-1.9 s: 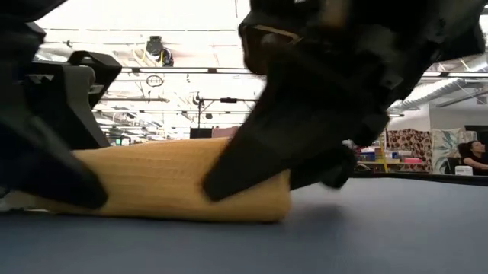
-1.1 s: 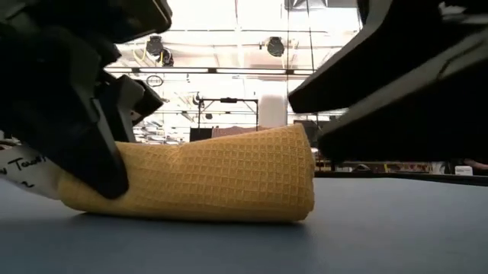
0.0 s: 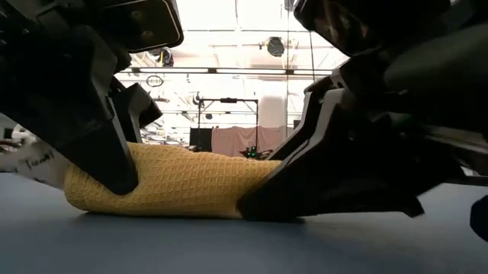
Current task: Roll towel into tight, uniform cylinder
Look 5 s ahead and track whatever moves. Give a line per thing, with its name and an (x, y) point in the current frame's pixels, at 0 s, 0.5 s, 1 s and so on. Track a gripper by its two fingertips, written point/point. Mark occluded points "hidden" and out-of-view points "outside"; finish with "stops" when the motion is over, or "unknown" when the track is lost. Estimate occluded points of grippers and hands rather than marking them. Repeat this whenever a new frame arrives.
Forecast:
yellow waffle towel: (181, 183) (173, 183) (165, 182) (160, 181) (166, 182) (176, 184) (174, 184) (168, 181) (165, 178) (163, 177) (173, 178)
robot's left gripper: (123, 231)/(111, 234) (144, 87)/(106, 78) (142, 136)/(84, 172) (118, 197)/(105, 208) (121, 199)/(111, 203) (132, 219)/(124, 220) (127, 222)/(120, 223) (134, 208)/(120, 214) (131, 94)/(87, 92) (125, 136)/(71, 179) (131, 189)/(113, 205)
robot's right gripper: (250, 225)/(253, 206) (255, 235)/(259, 230) (233, 248)/(237, 247) (240, 206)/(242, 206) (308, 110)/(275, 104) (254, 179)/(252, 148) (249, 203)/(249, 174) (250, 229)/(252, 223) (246, 249)/(250, 249) (240, 242)/(243, 245) (241, 217)/(242, 220)

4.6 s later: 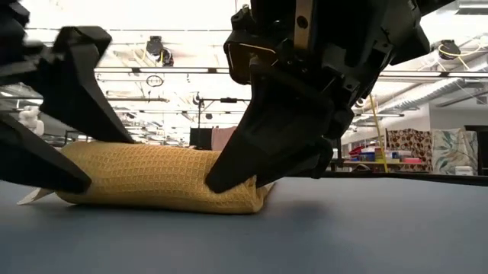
yellow waffle towel: (163, 177) (176, 178) (188, 179) (201, 180) (200, 180) (201, 176) (203, 175) (205, 176) (211, 176) (217, 176) (222, 176)
robot's left gripper: (129, 145)/(82, 185) (131, 196)/(116, 209) (140, 201)/(128, 205) (159, 206)/(152, 205) (166, 204)/(158, 203) (180, 126)/(162, 118) (167, 140)/(139, 161) (167, 176)/(154, 189) (161, 189)/(156, 190) (174, 194)/(170, 191) (178, 194)/(176, 191)
robot's right gripper: (240, 243)/(244, 245) (257, 196)/(254, 198) (309, 115)/(282, 104) (274, 179)/(267, 156) (259, 211)/(259, 193) (262, 206)/(263, 204) (258, 213)/(259, 214) (260, 206)/(260, 208) (304, 132)/(281, 126) (290, 161)/(275, 142) (281, 183)/(271, 166)

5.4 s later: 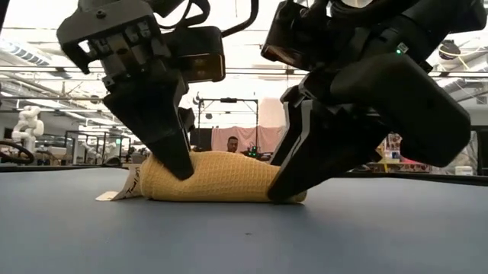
yellow waffle towel: (222, 177) (219, 173) (217, 173) (219, 173) (222, 172) (223, 173) (221, 172) (219, 173) (217, 174) (213, 174) (199, 172)
robot's left gripper: (191, 190)/(187, 187) (192, 124)/(183, 116) (183, 146)/(167, 166) (176, 171)/(164, 190) (168, 197)/(164, 201) (163, 212)/(160, 216) (164, 212)/(161, 216) (158, 135)/(145, 141) (170, 160)/(141, 196) (164, 180)/(153, 200) (142, 179)/(137, 184)
robot's right gripper: (278, 210)/(272, 196) (279, 218)/(277, 214) (275, 209)/(272, 210) (274, 200)/(269, 205) (296, 164)/(286, 160) (297, 165)/(282, 143) (279, 196)/(274, 183) (276, 196)/(274, 193) (273, 183)/(270, 185) (271, 173)/(265, 180) (284, 144)/(268, 143)

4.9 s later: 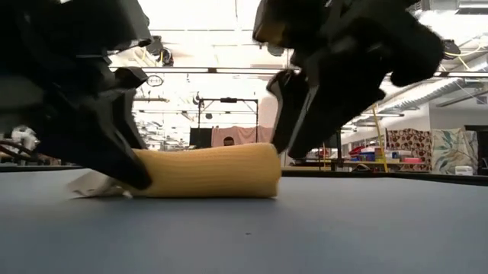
yellow waffle towel: (203, 172) (186, 173) (185, 174) (182, 173) (181, 171) (182, 171) (184, 171) (192, 171) (196, 171) (197, 172) (195, 168)
robot's left gripper: (150, 184)/(146, 190) (130, 182)/(122, 186) (128, 184)/(119, 188) (138, 175)/(129, 183) (128, 133)/(103, 154) (144, 133)/(116, 168) (151, 170)/(132, 194) (144, 191)/(136, 200) (144, 207)/(136, 214) (146, 205)/(137, 214) (153, 137)/(138, 155)
robot's right gripper: (290, 154)/(272, 154) (259, 137)/(247, 123) (245, 181)/(242, 158) (235, 205)/(236, 200) (236, 209)/(236, 210) (237, 200)/(238, 204) (237, 199)/(237, 204) (258, 145)/(249, 147) (220, 150)/(220, 142) (220, 180)/(223, 172) (225, 199)/(227, 199)

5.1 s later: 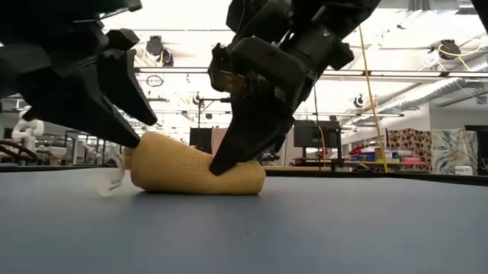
yellow waffle towel: (194, 167) (195, 172) (195, 170) (193, 170) (191, 171) (195, 171) (198, 171) (199, 171) (201, 169) stops
robot's left gripper: (155, 125)/(140, 145) (162, 158)/(142, 190) (142, 108)/(121, 128) (162, 164)/(149, 192) (144, 180)/(141, 188) (148, 186)/(143, 191) (145, 199)/(141, 202) (147, 196)/(142, 201) (150, 181)/(145, 189) (157, 118)/(144, 137) (177, 136)/(164, 170)
robot's right gripper: (226, 199)/(228, 200) (226, 195)/(227, 198) (226, 195)/(228, 198) (226, 195)/(228, 198) (266, 138)/(257, 139) (247, 144)/(241, 135) (239, 168)/(237, 151) (233, 181)/(233, 175) (236, 184)/(237, 186) (242, 181)/(244, 188) (245, 178)/(248, 187)

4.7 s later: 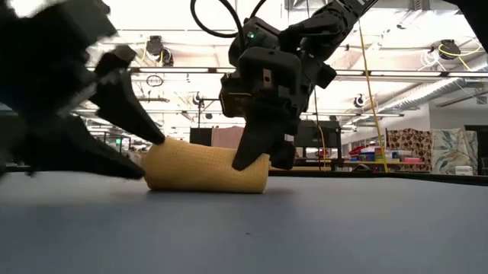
yellow waffle towel: (204, 167) (204, 167) (204, 167) (203, 167) (201, 168) (198, 169) (193, 169) (190, 169) (191, 169) (196, 168) (200, 167)
robot's left gripper: (164, 137)/(145, 168) (186, 137)/(172, 171) (169, 177)/(165, 186) (163, 174)/(158, 180) (162, 178)/(156, 181) (165, 171)/(159, 172) (167, 167)/(162, 171) (163, 119)/(148, 130) (163, 157)/(146, 185) (161, 177)/(154, 189) (161, 183)/(155, 189)
robot's right gripper: (245, 179)/(247, 187) (241, 173)/(244, 182) (249, 142)/(243, 155) (238, 119)/(232, 116) (234, 161)/(235, 144) (226, 173)/(230, 161) (222, 185)/(224, 184) (220, 186)/(222, 189) (220, 185)/(222, 188) (224, 173)/(226, 179) (254, 130)/(248, 131)

